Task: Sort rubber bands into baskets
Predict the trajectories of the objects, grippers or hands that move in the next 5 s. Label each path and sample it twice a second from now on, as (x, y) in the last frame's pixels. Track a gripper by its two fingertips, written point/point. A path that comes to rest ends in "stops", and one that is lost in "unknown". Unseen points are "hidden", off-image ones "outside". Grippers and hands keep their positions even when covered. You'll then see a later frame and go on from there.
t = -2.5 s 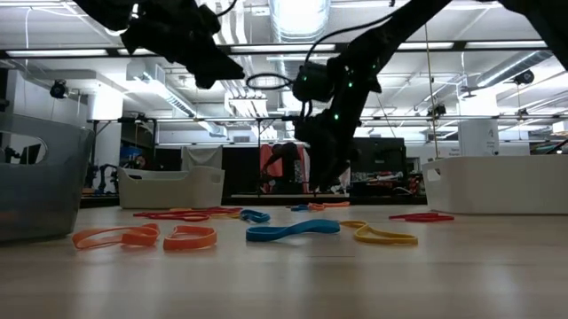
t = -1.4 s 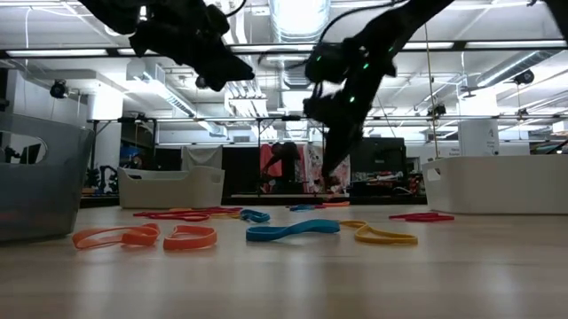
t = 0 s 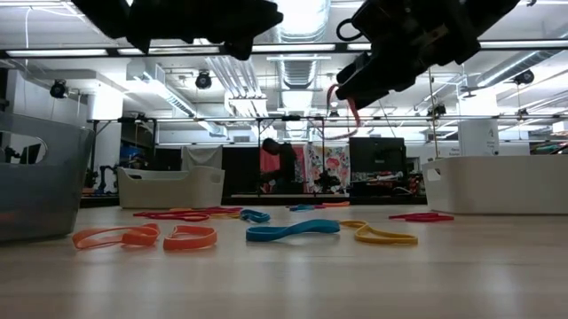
orange rubber band: (338, 113) (336, 110) (343, 113) (335, 99) (324, 80) (316, 70) (309, 69) (188, 59) (36, 88) hidden hidden
robot's left gripper: (281, 18)/(277, 12) (283, 25)/(279, 18) (302, 24)/(300, 18) (303, 48)/(301, 43) (308, 69)/(299, 55) (319, 76)/(309, 63) (311, 77)/(311, 76) (183, 65)/(183, 65) outside outside (88, 85)/(71, 74)
robot's right gripper: (344, 90)/(344, 90) (342, 88)/(342, 88) (351, 88)/(351, 88) (361, 87)/(361, 87) (332, 43)/(331, 43) (323, 50)/(323, 50) (322, 50)/(321, 52) (330, 64)/(319, 76) (328, 70)/(319, 83) (324, 85)/(320, 96) (324, 85)/(320, 96)

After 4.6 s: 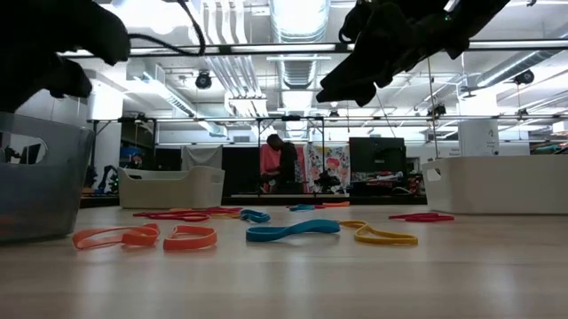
robot's left gripper: outside (101, 75)/(85, 63) (181, 57)/(174, 54) (221, 36)/(213, 33) (242, 112)/(238, 113) (253, 97)/(253, 95) (226, 89)/(225, 87) (219, 90)/(219, 89) (216, 93)/(217, 93) (218, 90)/(219, 90) (221, 85)/(222, 85)
robot's right gripper: (324, 85)/(320, 96) (324, 85)/(320, 96) (324, 85)/(320, 96) (303, 68)/(303, 82) (329, 123)/(338, 128) (312, 105)/(319, 108) (348, 124)/(345, 128) (294, 165)/(301, 165) (291, 197)/(300, 196) (295, 214)/(304, 212) (304, 222)/(304, 222)

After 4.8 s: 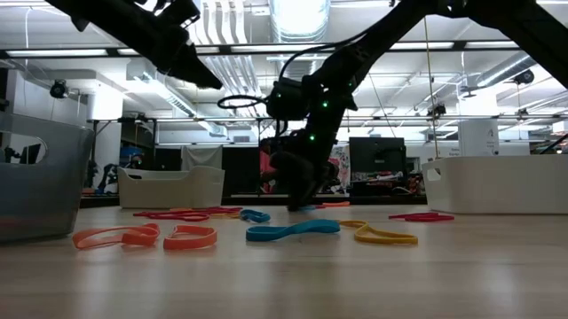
blue rubber band: (302, 208) (306, 198) (347, 92) hidden hidden hidden hidden hidden hidden hidden hidden
robot's left gripper: (220, 87)/(221, 87) (222, 87)/(223, 87) (225, 91)/(226, 92) (225, 91)/(226, 92) (233, 85)/(233, 87) (234, 83)/(234, 84) (237, 79)/(235, 79) (212, 121)/(206, 117) (180, 184)/(173, 181) (185, 203)/(179, 201) (189, 218)/(188, 217)
robot's right gripper: (304, 230)/(308, 228) (303, 183)/(303, 183) (352, 78)/(352, 78) outside outside outside (540, 79)/(545, 87) (391, 66)/(393, 71) (354, 71)/(355, 75) (357, 83)/(358, 86) (357, 83)/(358, 86)

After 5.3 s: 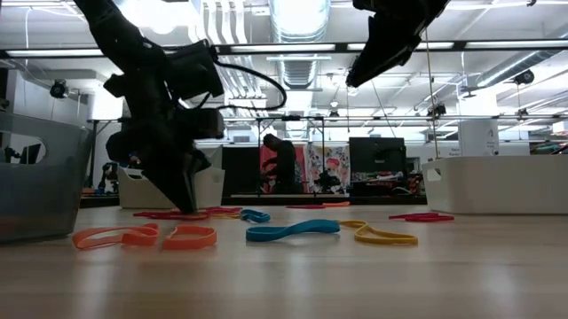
red rubber band: (172, 215) (180, 205) (188, 195) (193, 213) (197, 214) (196, 213) (197, 210) (201, 203) (213, 184) (237, 148) (257, 118)
red rubber band: (208, 211) (210, 202) (213, 194) (215, 211) stops
robot's left gripper: (191, 214)/(191, 214) (221, 114)/(221, 114) (211, 112)/(211, 112) (194, 155)/(194, 155) (201, 191)/(196, 191) (200, 215)/(196, 214) (200, 208)/(197, 208) (199, 213)/(199, 213) (231, 142)/(231, 142) (253, 90)/(253, 90) (264, 74)/(264, 74)
robot's right gripper: (353, 80)/(355, 83) (338, 69)/(341, 73) (328, 75)/(330, 79) (327, 87)/(330, 90) (331, 96)/(333, 98) (332, 97)/(334, 99) (331, 96)/(333, 98) (331, 96)/(333, 98) (314, 84)/(317, 88) (278, 89)/(287, 95) (252, 101)/(265, 108)

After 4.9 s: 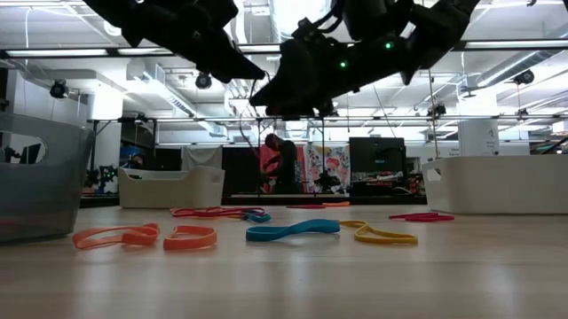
red rubber band: (256, 119) (264, 115) (270, 144) (283, 142) (319, 125) (355, 112) (390, 116) (426, 121) (457, 127) (471, 141) (485, 156)
robot's left gripper: (263, 76)/(263, 76) (268, 66)/(268, 66) (268, 69)/(267, 66) (265, 78)/(262, 71) (250, 101)/(245, 94) (246, 108)/(244, 103) (247, 108)/(244, 103) (248, 110)/(246, 106) (210, 116)/(207, 120) (202, 109)/(197, 111) (217, 109)/(214, 110)
robot's right gripper: (255, 103)/(269, 111) (249, 97)/(254, 100) (253, 102)/(253, 102) (273, 103)/(273, 103) (303, 77)/(303, 77) (339, 71)/(339, 71) (392, 79)/(392, 79) (424, 93)/(424, 93) (426, 95)/(427, 95) (450, 118)/(450, 118) (483, 141)/(483, 141)

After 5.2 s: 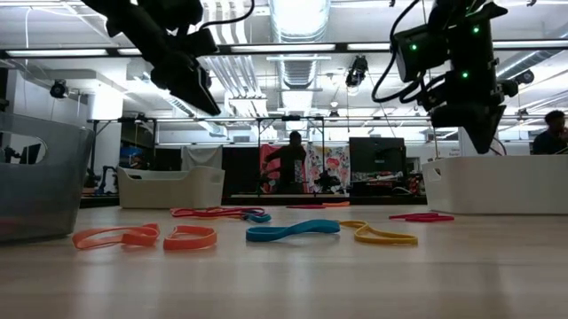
yellow rubber band: (219, 216) (219, 216) (219, 216) (219, 216) (219, 216) (219, 216) (220, 216) (226, 192) (228, 134) (196, 138) (171, 170)
robot's left gripper: (218, 114)/(215, 115) (218, 116)/(215, 117) (218, 118)/(214, 119) (223, 130)/(216, 125) (218, 184)/(205, 182) (229, 201)/(219, 201) (222, 221)/(216, 222) (224, 195)/(224, 195) (224, 121)/(224, 121) (195, 130)/(195, 130) (167, 168)/(167, 168)
robot's right gripper: (484, 148)/(484, 148) (475, 151)/(476, 150) (459, 147)/(469, 141) (378, 110)/(389, 109) (345, 88)/(355, 91) (351, 92)/(359, 95) (350, 91)/(359, 95) (351, 93)/(360, 96) (352, 96)/(360, 99) stops

